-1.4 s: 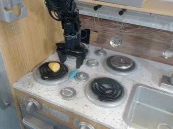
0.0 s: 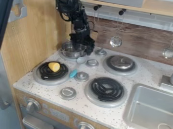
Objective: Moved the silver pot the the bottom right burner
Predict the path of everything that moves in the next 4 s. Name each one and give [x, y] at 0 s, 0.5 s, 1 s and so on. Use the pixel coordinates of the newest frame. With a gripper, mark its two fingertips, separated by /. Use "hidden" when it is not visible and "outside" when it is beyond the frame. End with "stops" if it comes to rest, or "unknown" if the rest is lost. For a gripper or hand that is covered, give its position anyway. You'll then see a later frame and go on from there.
silver pot: [74, 50] [74, 50] [72, 50] [67, 52] [74, 57] [84, 62] [93, 73] [98, 80] [100, 82]
black robot gripper: [76, 50]/[89, 55] [73, 51]/[84, 56] [72, 53]/[80, 56] [74, 55]/[78, 58] [83, 61]/[85, 63] [93, 67]/[95, 69] [102, 82]/[104, 83] [107, 91]/[109, 93] [108, 93]/[113, 97]

